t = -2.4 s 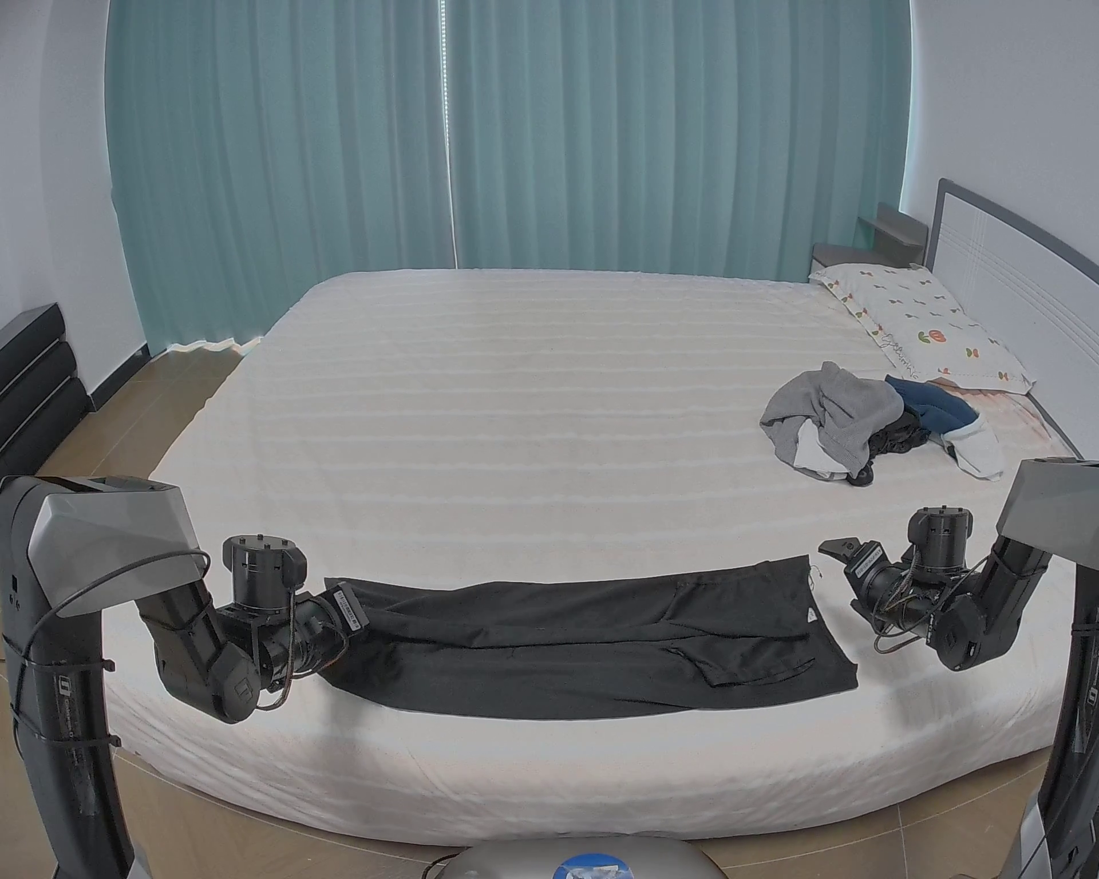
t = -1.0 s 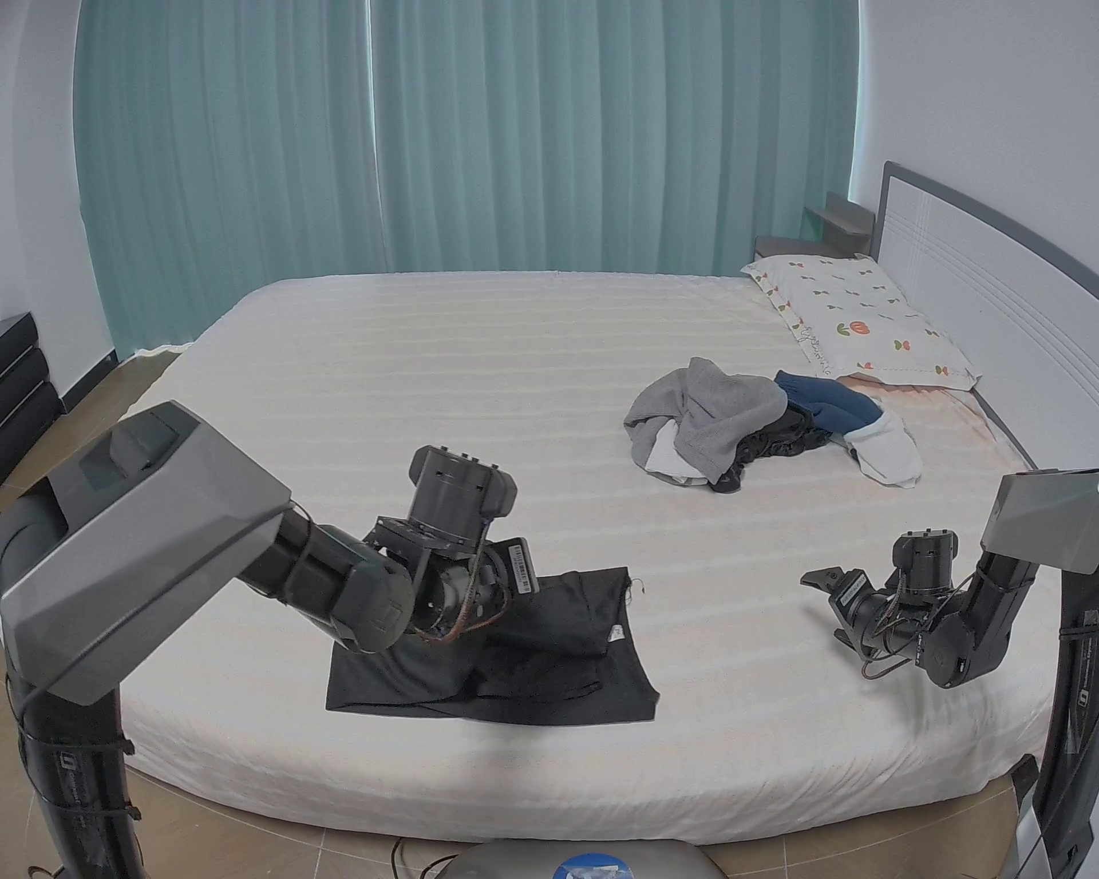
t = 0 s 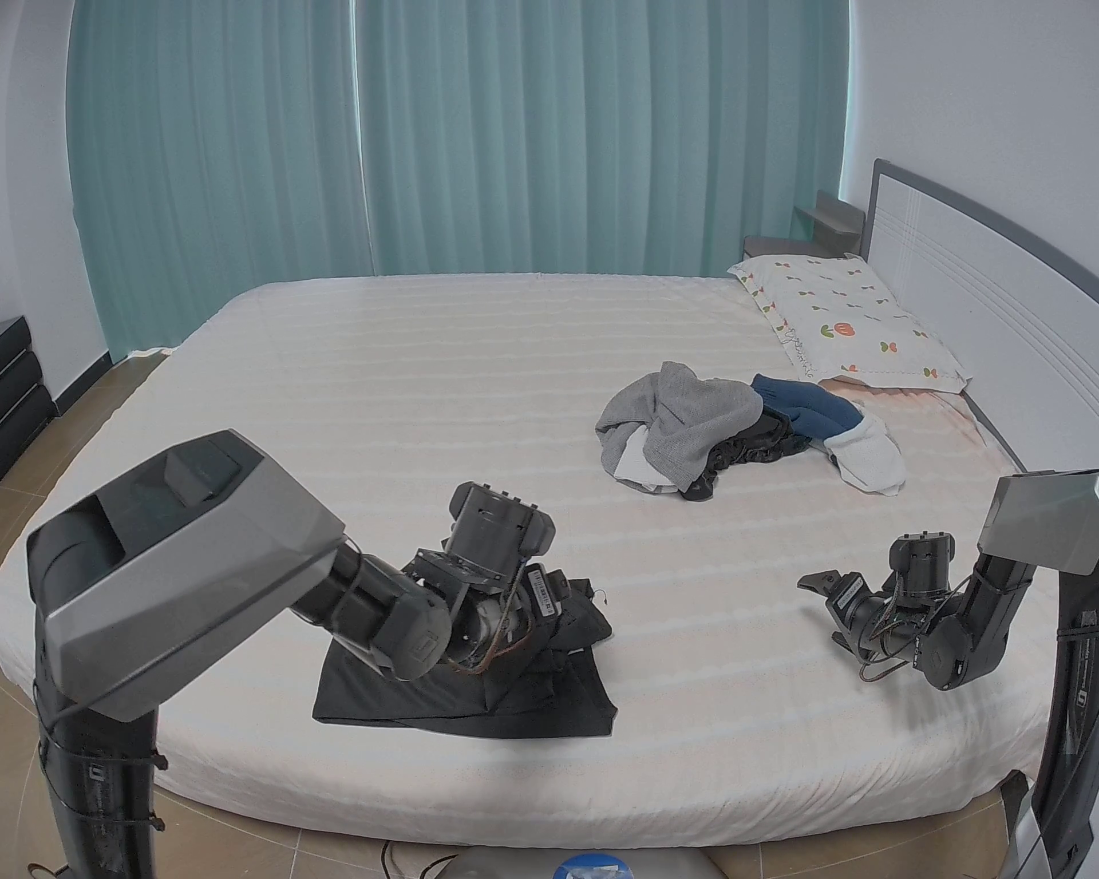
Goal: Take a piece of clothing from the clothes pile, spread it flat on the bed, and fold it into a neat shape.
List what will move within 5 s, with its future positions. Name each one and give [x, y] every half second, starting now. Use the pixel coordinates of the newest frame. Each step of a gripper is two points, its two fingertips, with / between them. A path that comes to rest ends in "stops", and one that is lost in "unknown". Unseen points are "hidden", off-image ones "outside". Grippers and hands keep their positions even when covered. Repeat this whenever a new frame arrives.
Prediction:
black trousers: [470, 661] [470, 659] [470, 649] [484, 636] [535, 637] [609, 636] [647, 640] [653, 644] stops
robot's left gripper: [473, 613]/[555, 583] [411, 651]/[477, 602] [380, 662]/[435, 608] [359, 640]/[402, 577] [356, 649]/[397, 588] [355, 653]/[397, 592] stops
robot's right gripper: [805, 576]/[836, 628] [805, 576]/[836, 628] [801, 577]/[833, 628] [781, 572]/[818, 622] [773, 567]/[818, 612] [705, 574]/[771, 598] [673, 573]/[746, 583] [664, 585]/[738, 589] [732, 607]/[737, 607] [778, 633]/[782, 633] [769, 653]/[827, 651]

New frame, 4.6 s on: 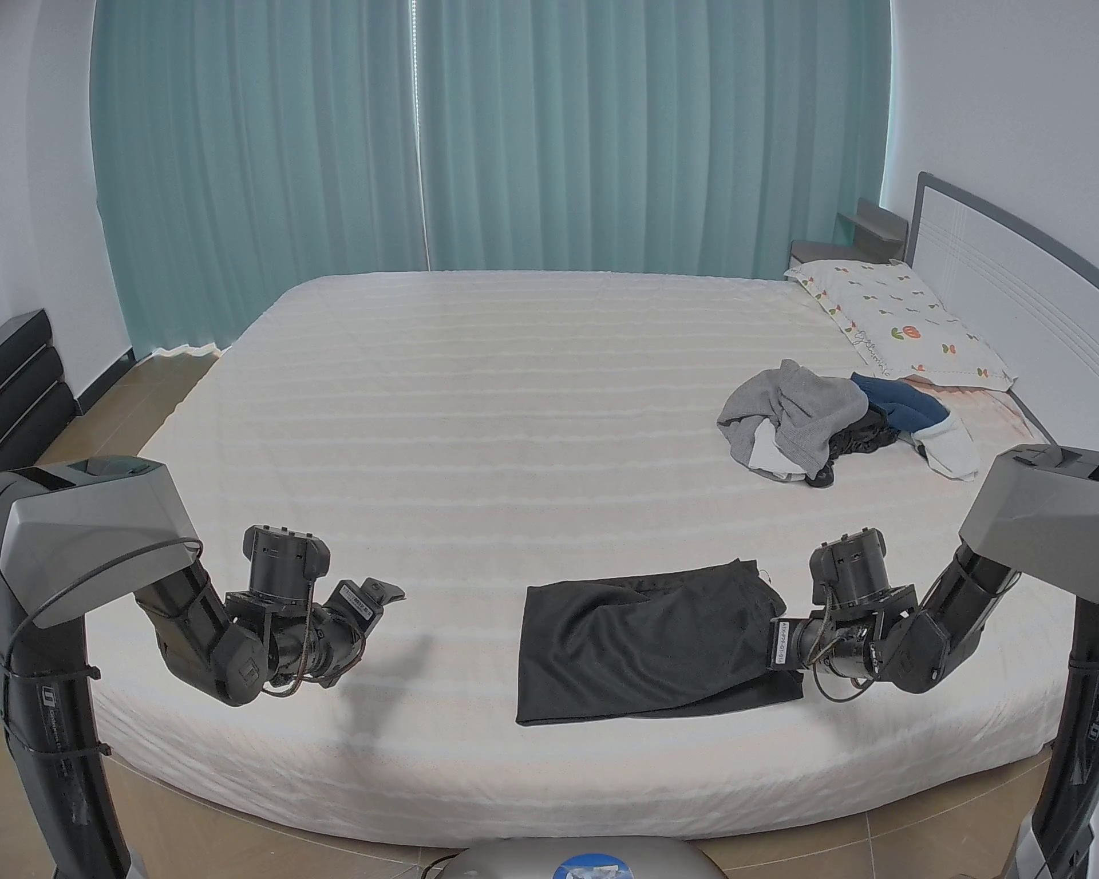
black trousers: [656, 646] [657, 646] [660, 661] [661, 674] [661, 676] [661, 676] [662, 676] [666, 675] [667, 676] [665, 668] [663, 655]
robot's right gripper: [781, 633]/[785, 633] [769, 643]/[836, 643] [757, 562]/[805, 603] [738, 539]/[775, 586] [727, 539]/[765, 584] [722, 550]/[759, 593] [747, 580]/[749, 583] [785, 569]/[786, 571] [774, 560]/[797, 587] [769, 622]/[812, 645] [764, 654]/[809, 666]

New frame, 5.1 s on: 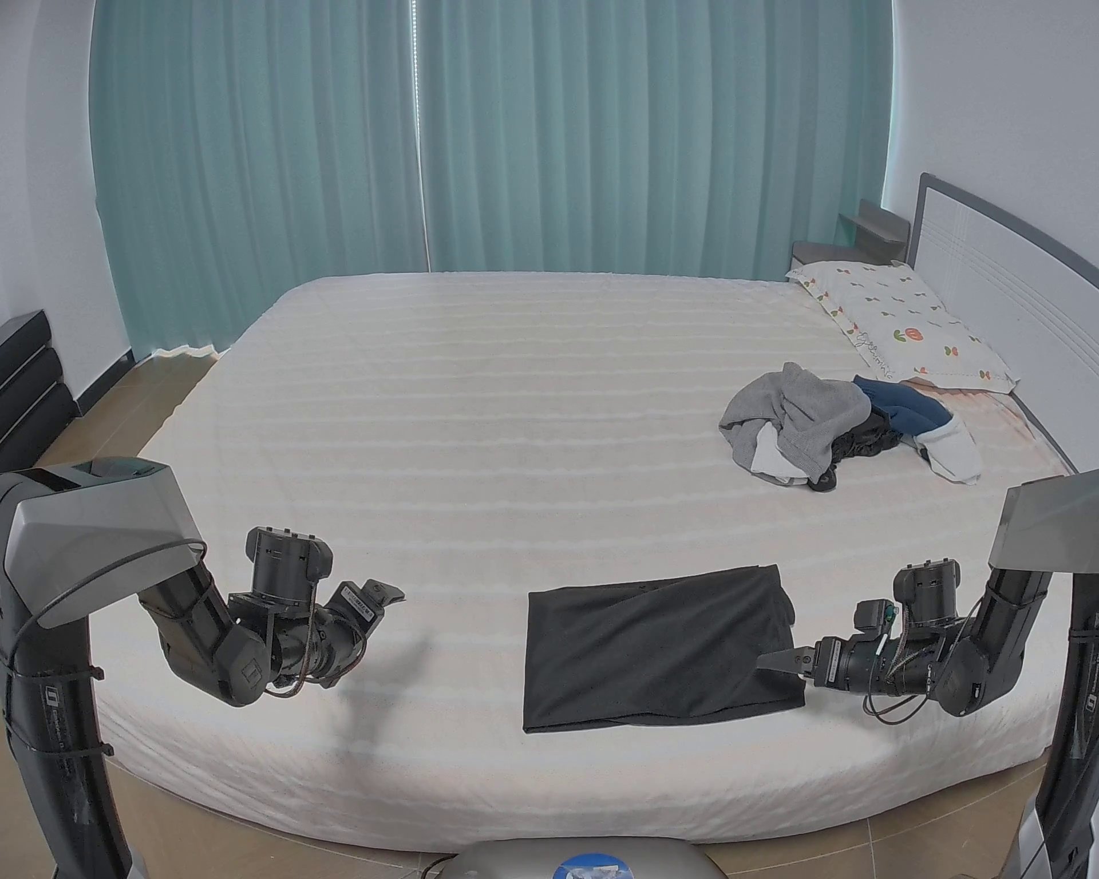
black trousers: [663, 652] [663, 651] [663, 651] [665, 652] [666, 652] [665, 668] [665, 681] [665, 682] [666, 682] [665, 676] [662, 651]
robot's right gripper: [762, 653]/[807, 665] [774, 667]/[793, 670] [800, 679]/[802, 679] [807, 683]/[818, 682] [793, 619]/[835, 639] [746, 563]/[786, 600] [750, 565]/[789, 601] [781, 579]/[783, 581] [790, 578]/[793, 580] [775, 579]/[814, 614] [784, 658]/[825, 666]

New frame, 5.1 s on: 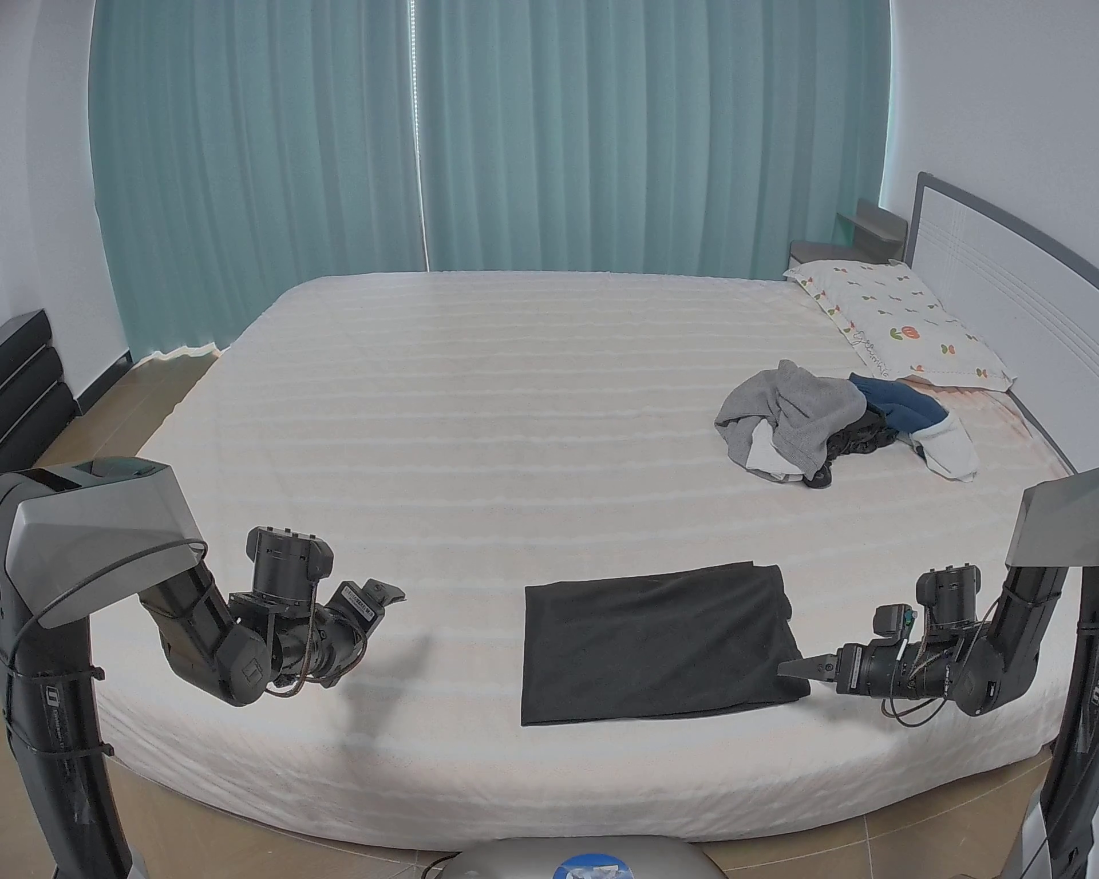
black trousers: [661, 646] [661, 642] [662, 642] [651, 643] [631, 643] [600, 649] [586, 654] stops
robot's left gripper: [357, 656]/[401, 597] [357, 656]/[400, 597] [357, 656]/[401, 597] [357, 655]/[400, 595] [376, 646]/[419, 586] [379, 645]/[428, 591] [407, 647]/[470, 620] [429, 655]/[490, 627] [456, 643]/[459, 642] stops
robot's right gripper: [782, 661]/[824, 668] [802, 680]/[805, 680] [817, 683]/[819, 683] [800, 672]/[845, 669] [806, 588]/[839, 624] [803, 571]/[829, 615] [801, 577]/[828, 620] stops

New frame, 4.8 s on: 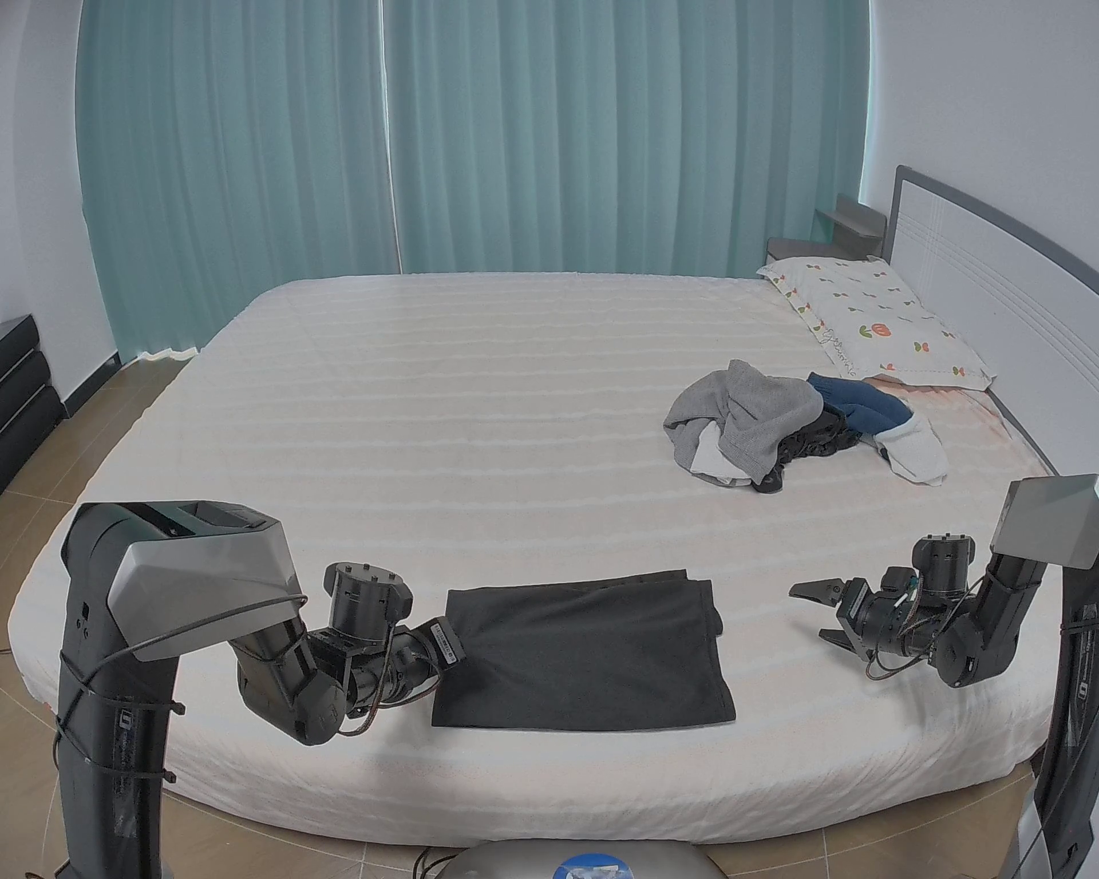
black trousers: [582, 654] [589, 656] [592, 659] [589, 663] [589, 663] [594, 675] stops
robot's left gripper: [452, 645]/[455, 643] [451, 644]/[454, 642] [447, 645]/[450, 643] [444, 644]/[447, 643] [442, 649]/[445, 648] [447, 665]/[450, 663] [444, 676]/[448, 674] [441, 673]/[445, 671] [410, 695]/[476, 661] [394, 651]/[457, 613] [349, 598]/[418, 557]
robot's right gripper: [795, 583]/[823, 625] [787, 578]/[818, 621] [766, 565]/[799, 611] [741, 571]/[780, 615] [732, 569]/[770, 616] [730, 570]/[768, 616] [729, 570]/[767, 617] [729, 570]/[767, 617] [729, 567]/[768, 614] [716, 557]/[758, 600] [757, 534]/[808, 573]

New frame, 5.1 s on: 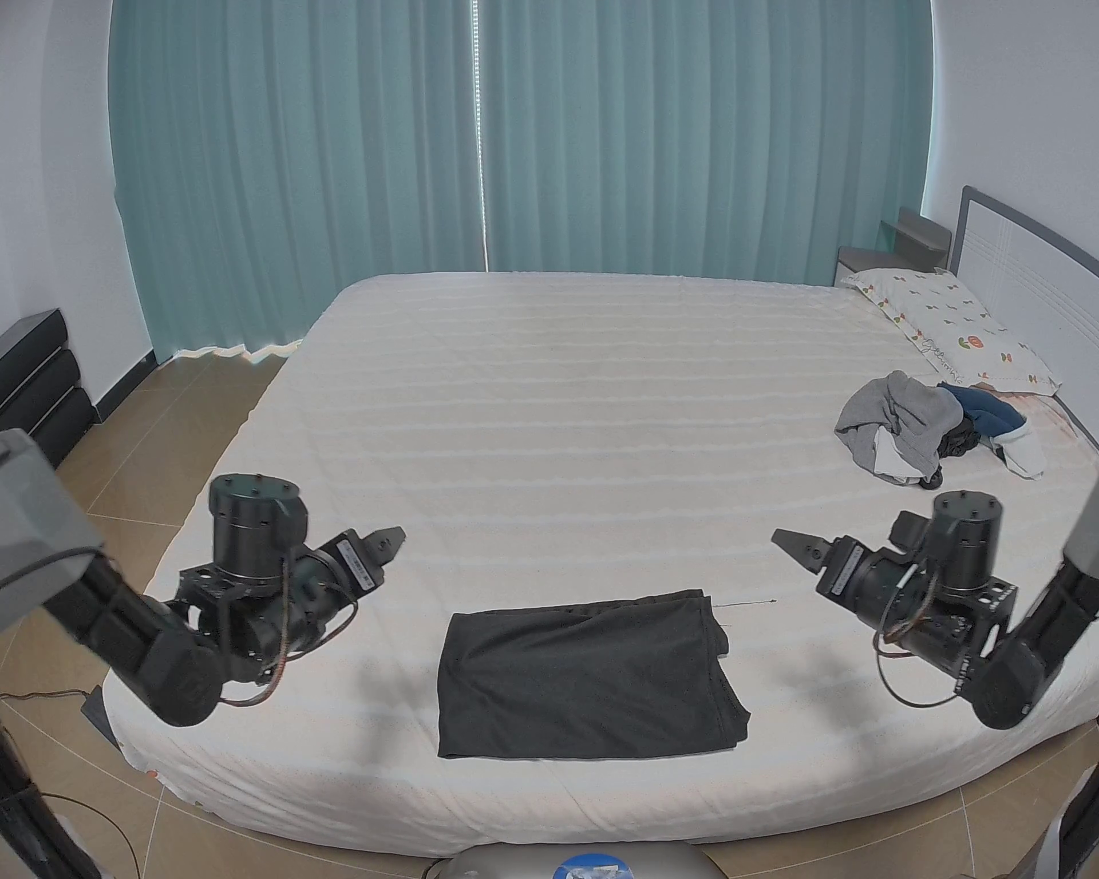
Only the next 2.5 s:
robot's left gripper: [328, 581]/[399, 539] [182, 546]/[258, 504] [35, 598]/[91, 569] outside outside [26, 714]/[97, 747]
robot's right gripper: [779, 527]/[834, 562] [920, 550]/[973, 565] [1040, 670]/[1088, 651] [1077, 718]/outside [1097, 677]/outside [1046, 724]/outside

